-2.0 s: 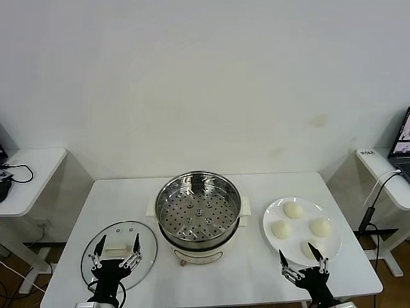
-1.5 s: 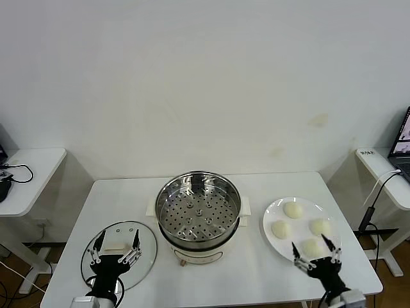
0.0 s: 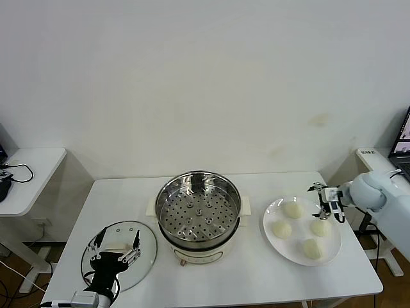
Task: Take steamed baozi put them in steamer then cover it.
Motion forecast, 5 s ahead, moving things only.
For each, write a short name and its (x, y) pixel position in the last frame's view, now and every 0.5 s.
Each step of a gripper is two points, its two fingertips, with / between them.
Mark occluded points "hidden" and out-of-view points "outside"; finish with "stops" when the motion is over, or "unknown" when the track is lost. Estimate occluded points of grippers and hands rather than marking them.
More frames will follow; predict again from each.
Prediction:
white baozi: (293, 210) (293, 210) (293, 210) (292, 209) (286, 193) (279, 174) (243, 158) (201, 173) (194, 185) (194, 188) (193, 189)
robot's left gripper: (108, 229)/(139, 232) (105, 228)/(136, 231) (104, 229)/(135, 232) (104, 230)/(135, 233) (104, 230)/(135, 233) (107, 229)/(138, 232) (103, 227)/(134, 230) (97, 227)/(129, 230) (95, 226)/(127, 229) stops
robot's right gripper: (309, 193)/(312, 215) (298, 198)/(303, 219) (292, 199)/(297, 219) (292, 203)/(295, 216) (293, 200)/(296, 214) (286, 173)/(290, 189) (239, 151)/(246, 167) (197, 167)/(207, 181) (189, 181)/(202, 190) (188, 184)/(204, 192) (187, 174)/(207, 187)

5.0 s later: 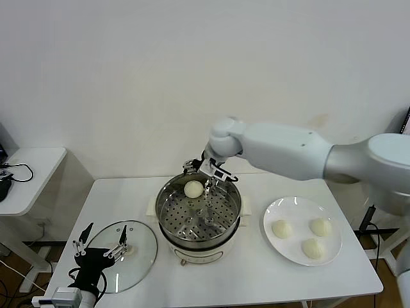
white baozi: (281, 229) (281, 229) (281, 229) (281, 229) (281, 229) (280, 228) (282, 226) (279, 201) (259, 175) (211, 180) (183, 200)
robot's left gripper: (94, 224)/(127, 227) (95, 220)/(127, 223) (95, 218)/(127, 222) (93, 221)/(125, 224) (91, 222)/(123, 225) (91, 223)/(123, 226) (91, 223)/(123, 226) (92, 221)/(124, 224) (93, 217)/(125, 220) (87, 215)/(120, 218) (84, 214)/(117, 217)
robot's right gripper: (187, 174)/(207, 187) (233, 160)/(247, 182) (284, 182)/(292, 206) (290, 212)/(297, 235) (283, 217)/(288, 239) (278, 219)/(282, 238) (280, 220)/(284, 236) (283, 200)/(286, 216) (258, 163)/(261, 181) (207, 172)/(211, 190) (179, 194)/(182, 212)

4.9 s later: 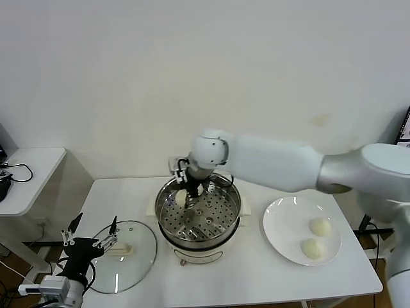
white baozi: (184, 198) (177, 207) (172, 212) stops
white baozi: (313, 248) (313, 248) (313, 248) (313, 248) (313, 248) (313, 248) (313, 248) (313, 248) (314, 244) (306, 223) (265, 191)
robot's left gripper: (84, 214)/(117, 217) (83, 214)/(116, 217) (84, 214)/(117, 217) (89, 214)/(121, 217) (92, 218)/(124, 221) (94, 220)/(125, 224) (93, 221)/(124, 224) (93, 222)/(124, 225) (93, 221)/(125, 225) (94, 220)/(125, 223) (92, 218)/(124, 222)
robot's right gripper: (183, 190)/(186, 208) (169, 202)/(173, 222) (174, 191)/(179, 213) (217, 176)/(225, 200) (278, 190)/(288, 215) (313, 222)/(322, 247) (316, 235)/(324, 260) (312, 239)/(319, 260) (313, 239)/(318, 256) (310, 214)/(315, 231) (278, 167)/(282, 185)

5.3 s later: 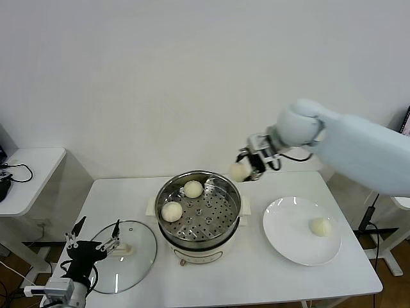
white baozi: (240, 171) (226, 190) (211, 209) (197, 228) stops
robot's right gripper: (239, 163)/(245, 181) (197, 194)/(209, 209) (188, 214)/(203, 226) (188, 223)/(207, 234) (187, 212)/(211, 226) (216, 174)/(232, 196) (287, 180)/(296, 204) (319, 205)/(324, 229) (323, 214)/(327, 236) (319, 217)/(322, 236) (320, 216)/(322, 232)

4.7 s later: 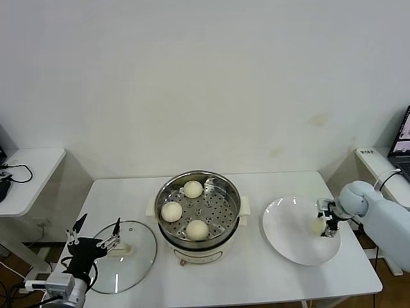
white baozi: (320, 226) (322, 216) (302, 180) (247, 184) (215, 189) (215, 196) (215, 203) stops
robot's left gripper: (88, 215)/(120, 219) (88, 214)/(120, 218) (91, 211)/(124, 215) (88, 210)/(121, 215) (83, 209)/(117, 213) (83, 210)/(116, 214) (83, 209)/(116, 213) (83, 209)/(117, 213) (87, 211)/(119, 215) (78, 216)/(109, 224) (85, 239)/(100, 254)
robot's right gripper: (320, 218)/(322, 236) (321, 210)/(323, 226) (303, 174)/(304, 191) (242, 166)/(244, 185) (216, 185)/(217, 204) (215, 195)/(217, 213) (215, 192)/(217, 214) (214, 177)/(213, 201) (216, 151)/(202, 173) (279, 155)/(254, 163) (343, 201)/(315, 200)

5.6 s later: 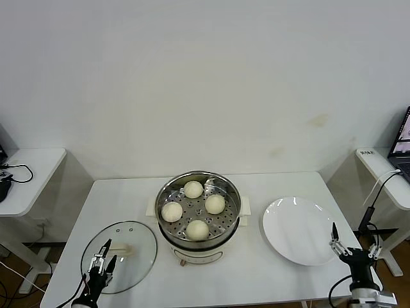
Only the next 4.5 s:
glass lid with cream handle: (119, 257) (119, 257) (119, 256) (119, 255) (110, 252) (78, 229) (103, 207) (142, 201) (174, 195) (194, 200)
robot's left gripper: (111, 241)/(117, 257) (112, 233)/(117, 248) (111, 226)/(116, 241) (115, 232)/(117, 237) (108, 231)/(109, 232) (75, 208)/(76, 209) (93, 183)/(94, 185) (136, 176)/(136, 178) (167, 171)/(168, 172) (188, 174)/(189, 176)
robot's right gripper: (367, 226)/(336, 222) (375, 235)/(344, 229) (374, 237)/(342, 231) (373, 236)/(341, 230) (373, 234)/(341, 228) (366, 231)/(334, 226) (355, 230)/(324, 226) (339, 229)/(308, 227) (327, 229)/(298, 229) (323, 230)/(294, 230)

